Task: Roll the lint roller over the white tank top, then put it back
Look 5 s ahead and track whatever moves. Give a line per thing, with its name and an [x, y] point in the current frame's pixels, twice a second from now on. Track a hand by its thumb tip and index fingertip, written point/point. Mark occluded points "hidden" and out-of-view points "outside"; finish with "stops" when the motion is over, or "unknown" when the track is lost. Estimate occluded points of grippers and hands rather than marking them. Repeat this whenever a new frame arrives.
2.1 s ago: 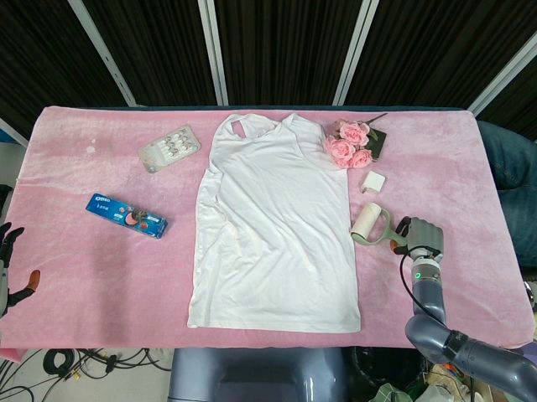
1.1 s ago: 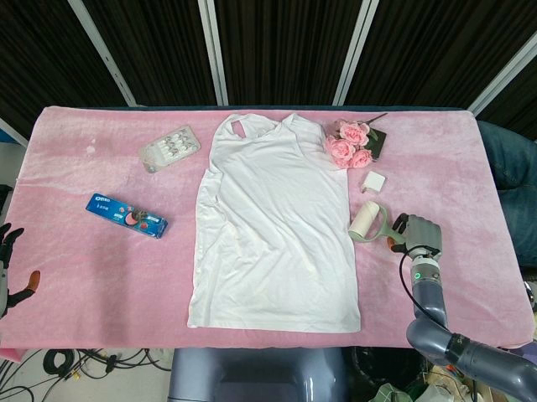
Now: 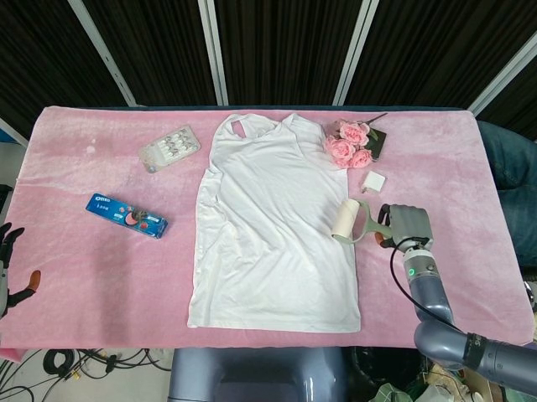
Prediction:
green lint roller: [361, 224] [339, 228] [329, 230] [325, 229] [316, 226] [305, 223] [286, 220] [268, 218] [268, 218] [298, 223] [329, 228]
right robot hand: [378, 234]/[381, 223] [356, 237]/[359, 226] [345, 239]/[347, 227] [340, 238]/[343, 227] [331, 234]/[334, 224] [319, 230]/[321, 220] [301, 228]/[304, 218] [283, 226]/[284, 215] [284, 224]/[284, 214] [315, 229]/[314, 218] [346, 233]/[346, 223]

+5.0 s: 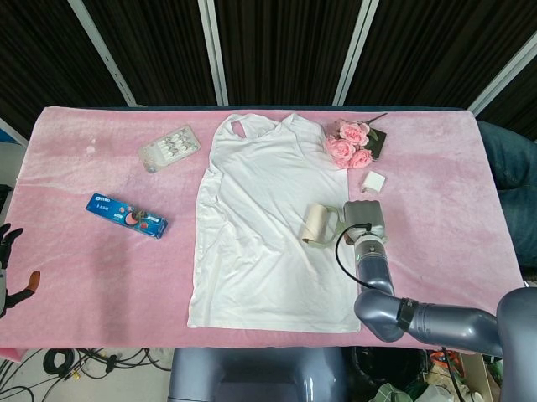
green lint roller: [330, 228] [316, 224] [284, 222] [273, 223] [301, 225] [335, 231] [361, 227] [398, 215] [409, 225] [399, 224] [392, 230]
right robot hand: [347, 234]/[347, 224] [329, 230]/[330, 219] [297, 228]/[297, 217] [286, 229]/[285, 218] [317, 231]/[315, 220] [352, 237]/[350, 226] [378, 234]/[378, 223] [415, 226]/[418, 214] [424, 234]/[427, 224] [413, 234]/[416, 221] [411, 240]/[411, 206]

